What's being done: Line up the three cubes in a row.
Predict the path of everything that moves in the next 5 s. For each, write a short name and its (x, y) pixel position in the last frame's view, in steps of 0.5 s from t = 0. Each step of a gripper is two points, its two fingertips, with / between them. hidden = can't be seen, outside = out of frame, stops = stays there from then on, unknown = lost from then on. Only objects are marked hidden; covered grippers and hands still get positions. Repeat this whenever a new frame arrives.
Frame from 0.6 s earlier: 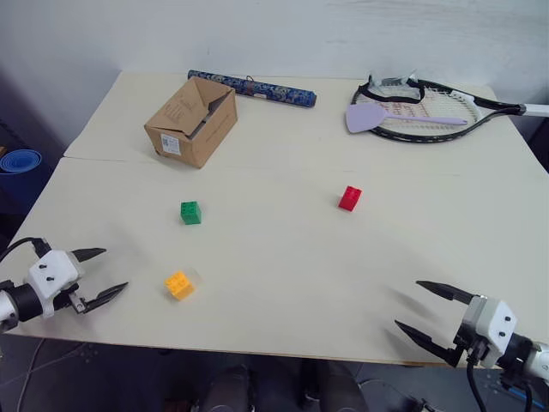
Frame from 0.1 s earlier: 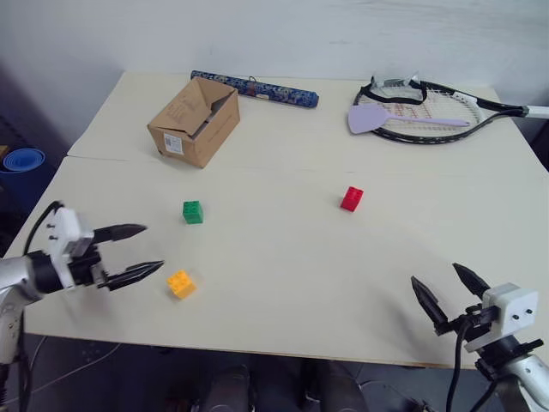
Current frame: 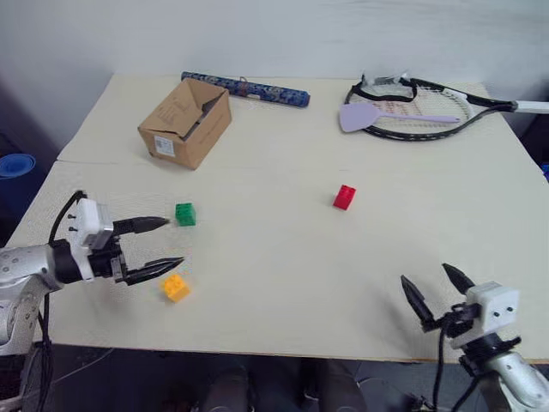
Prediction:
red toy block: (344, 197) (334, 197) (327, 197) (325, 191) (314, 195) (317, 250) (317, 260) (319, 260) stops
green toy block: (185, 214) (178, 216) (171, 218) (169, 218) (176, 216) (173, 216) (174, 216) (178, 215) (185, 213) (178, 215) (182, 214)
yellow toy block: (175, 288) (168, 291) (162, 294) (161, 294) (167, 291) (165, 292) (165, 291) (169, 289) stops
left gripper: (170, 221)/(184, 258) (179, 221)/(194, 258) (185, 221)/(200, 258) (180, 222)/(195, 260) (188, 222)/(202, 260) (207, 237)/(210, 281) (180, 245)/(187, 287) (102, 245)/(124, 275) (116, 198)/(140, 226) (183, 191)/(194, 220) (188, 203)/(197, 223)
right gripper: (442, 264)/(401, 275) (385, 217)/(350, 222) (339, 182)/(312, 181) (334, 185)/(316, 187) (321, 184)/(306, 194) (311, 236)/(311, 258) (316, 241)/(319, 276) (352, 234)/(350, 282) (359, 237)/(347, 282) (364, 222)/(345, 266) (377, 237)/(354, 281)

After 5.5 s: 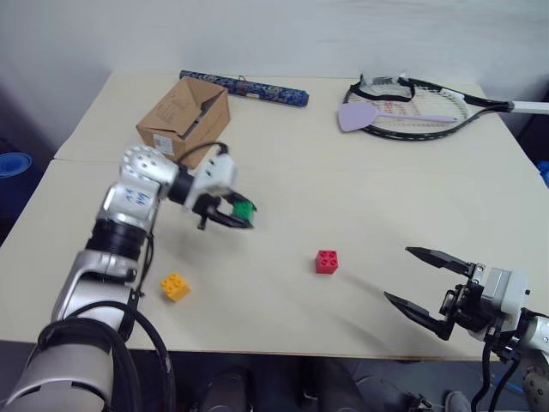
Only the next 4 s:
green toy block: (243, 213) (274, 251) (276, 255) (274, 260) (269, 260) (272, 261) stops
yellow toy block: (175, 287) (180, 286) (180, 286) (178, 286) (172, 289) (176, 289) (176, 288) (183, 284) (214, 253)
left gripper: (256, 209)/(254, 227) (283, 245)/(285, 262) (288, 245)/(288, 271) (278, 238)/(273, 276) (190, 222)/(194, 260) (110, 273)/(129, 301) (177, 270)/(202, 295) (184, 271)/(200, 283) (224, 245)/(226, 263)
right gripper: (405, 248)/(383, 292) (407, 246)/(385, 290) (403, 246)/(381, 290) (395, 246)/(373, 289) (374, 243)/(359, 290) (346, 251)/(340, 303) (346, 254)/(341, 307) (347, 258)/(341, 311) (355, 247)/(344, 296)

